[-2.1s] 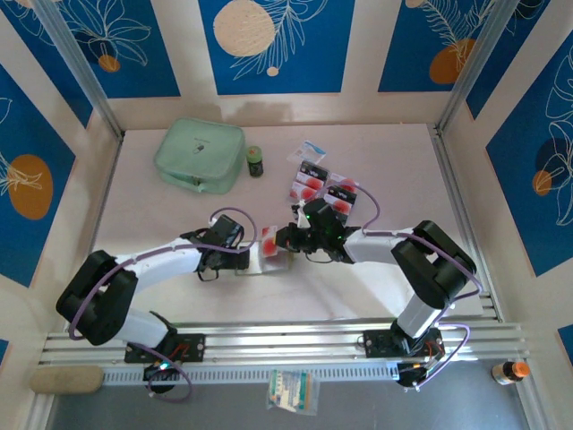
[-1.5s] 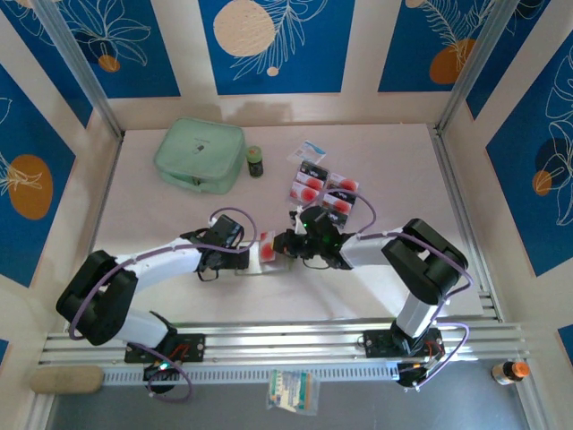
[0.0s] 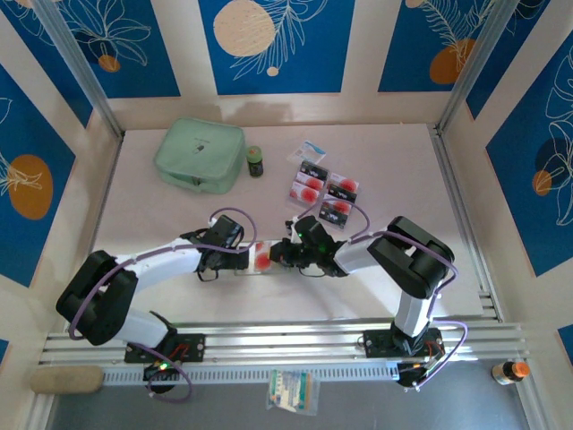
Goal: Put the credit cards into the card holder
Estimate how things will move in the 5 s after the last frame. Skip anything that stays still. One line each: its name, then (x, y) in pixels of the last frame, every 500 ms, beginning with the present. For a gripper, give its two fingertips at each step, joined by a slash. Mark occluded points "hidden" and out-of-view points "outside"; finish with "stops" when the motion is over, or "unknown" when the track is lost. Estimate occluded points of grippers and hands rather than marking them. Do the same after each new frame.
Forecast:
red and white credit card: (262, 255) (259, 256) (259, 256) (258, 256) (252, 257) stops
robot's right gripper: (270, 255)/(270, 255) (267, 255)/(267, 255) (268, 252)/(275, 253) (265, 253)/(266, 253) (256, 256)/(256, 256) (257, 253)/(258, 253) (261, 257)/(261, 257) (256, 258)/(256, 258) (256, 256)/(256, 256) (257, 251)/(258, 251) (258, 258)/(258, 258)

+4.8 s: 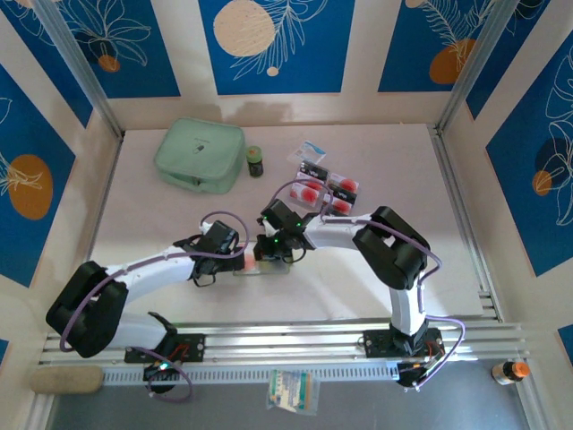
robot's left gripper: (205, 261)/(236, 258) (208, 255)/(240, 252) (218, 253)/(248, 248) (219, 256)/(249, 251) (221, 254)/(251, 250) (225, 254)/(254, 250) (227, 254)/(256, 251) (227, 254)/(256, 251) (234, 254)/(261, 251) stops
robot's right gripper: (258, 258)/(258, 258) (256, 258)/(256, 258) (261, 255)/(261, 255) (273, 242)/(273, 242) (276, 250)/(276, 250) (269, 252)/(269, 252) (268, 251)/(268, 251) (270, 251)/(270, 251) (277, 247)/(277, 247) (272, 248)/(272, 248) (270, 249)/(270, 249)

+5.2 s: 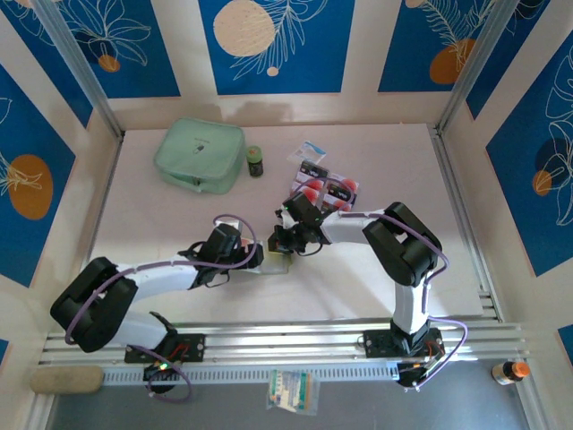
robot's left gripper: (234, 254)/(259, 253) (234, 254)/(260, 252) (236, 254)/(263, 254) (236, 254)/(260, 255) (236, 254)/(259, 255) (236, 254)/(260, 255) (234, 255)/(261, 255) (228, 248)/(257, 247) (218, 245)/(247, 243) (213, 252)/(242, 249) (213, 260)/(243, 258)
robot's right gripper: (270, 250)/(270, 250) (269, 249)/(269, 249) (269, 249)/(269, 249) (271, 247)/(273, 248) (271, 247)/(277, 249) (267, 247)/(274, 249) (264, 245)/(270, 247) (259, 241)/(265, 244) (243, 238)/(253, 242) (239, 244)/(249, 249) (239, 243)/(249, 248)

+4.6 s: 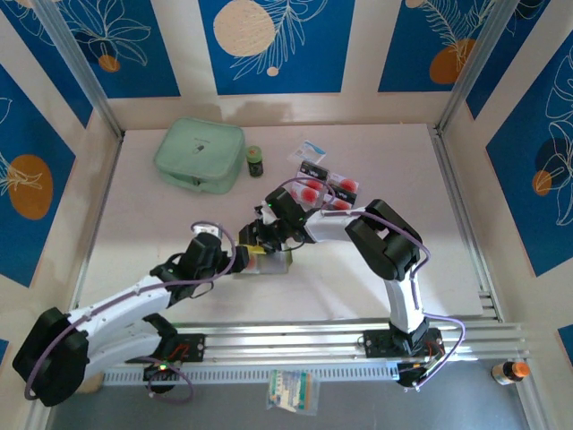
robot's right gripper: (239, 244)/(249, 248) (239, 243)/(249, 247) (272, 210)/(282, 214) (319, 198)/(330, 196) (332, 211)/(340, 207) (331, 213)/(338, 209) (331, 213)/(337, 210) (331, 211)/(338, 206) (330, 213)/(336, 209) (330, 212)/(332, 210) (325, 212)/(325, 212)

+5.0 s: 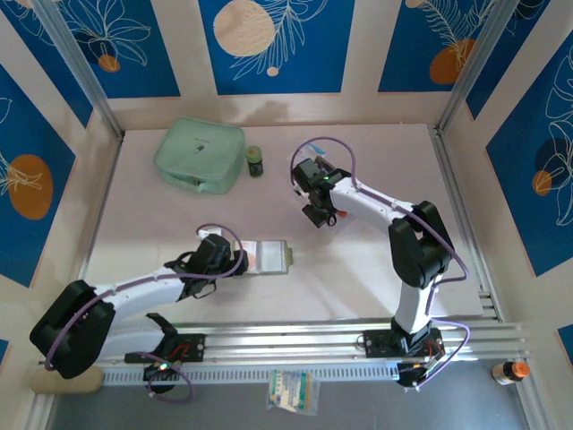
black credit card: (322, 213) (300, 226) (277, 239) (268, 246) (267, 248) (265, 249) (263, 251) (263, 254) (261, 255) stops
robot's right gripper: (325, 212)/(325, 212) (302, 208)/(302, 208) (281, 238)/(281, 238) (278, 245)/(278, 245) (276, 245)/(276, 245) (274, 247)/(274, 247) (271, 248)/(271, 248) (271, 251)/(271, 251) stops

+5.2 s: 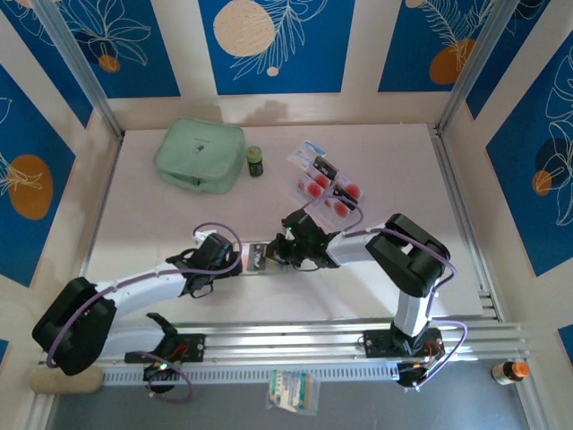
black credit card: (256, 257) (254, 257) (252, 257) (248, 257) (247, 258) (246, 258) (244, 260) (242, 263) (246, 261) stops
robot's right gripper: (267, 255)/(267, 255) (263, 254)/(269, 255) (260, 252)/(261, 252) (252, 257)/(252, 257) (253, 249)/(253, 249) (259, 251)/(259, 251) (252, 258)/(252, 258) (253, 256)/(254, 256) (266, 254)/(266, 254) (272, 255)/(272, 255) (265, 256)/(265, 256)

